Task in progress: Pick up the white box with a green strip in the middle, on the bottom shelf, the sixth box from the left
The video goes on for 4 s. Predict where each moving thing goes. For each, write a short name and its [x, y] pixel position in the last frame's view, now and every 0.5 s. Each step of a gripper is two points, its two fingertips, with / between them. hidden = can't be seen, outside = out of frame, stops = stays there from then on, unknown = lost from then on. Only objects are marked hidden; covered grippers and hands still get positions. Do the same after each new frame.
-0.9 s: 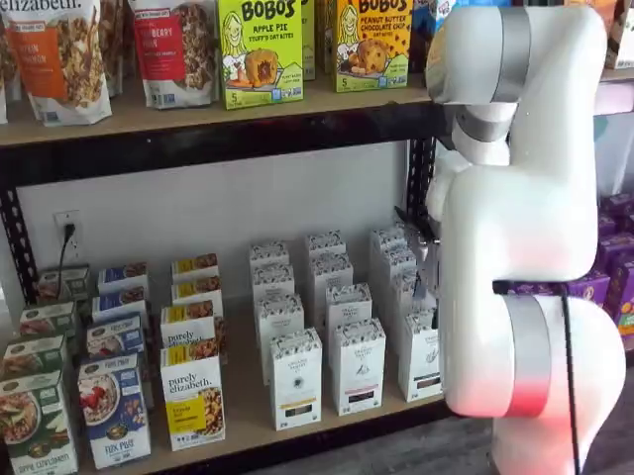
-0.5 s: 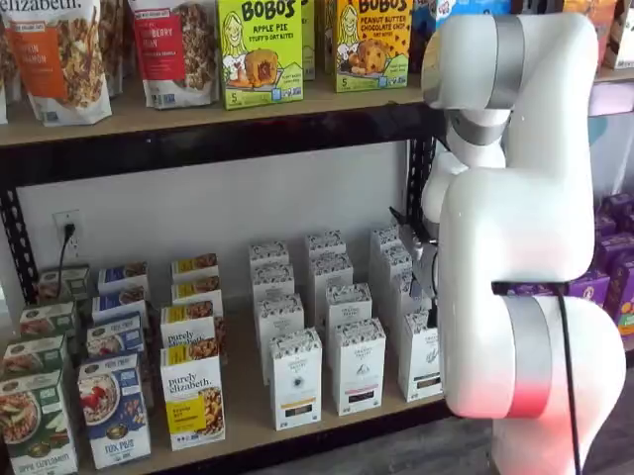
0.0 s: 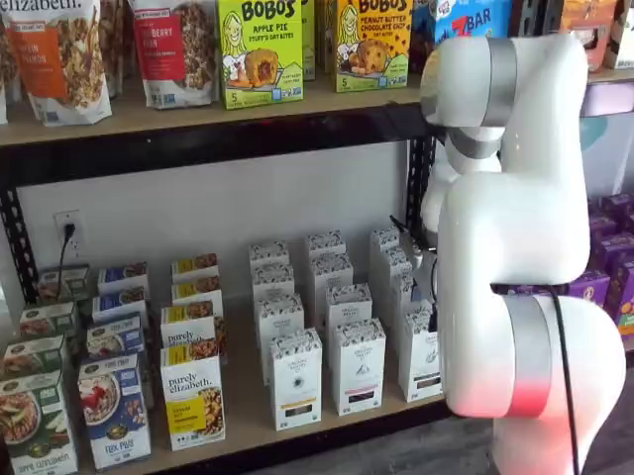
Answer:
robot gripper: [433, 332]/[458, 327] [433, 337]/[456, 330] [434, 343]/[453, 334] [434, 348]/[451, 338] [432, 350]/[450, 340] [431, 350]/[449, 340] [431, 349]/[449, 341] [433, 352]/[452, 344] [435, 346]/[455, 338]

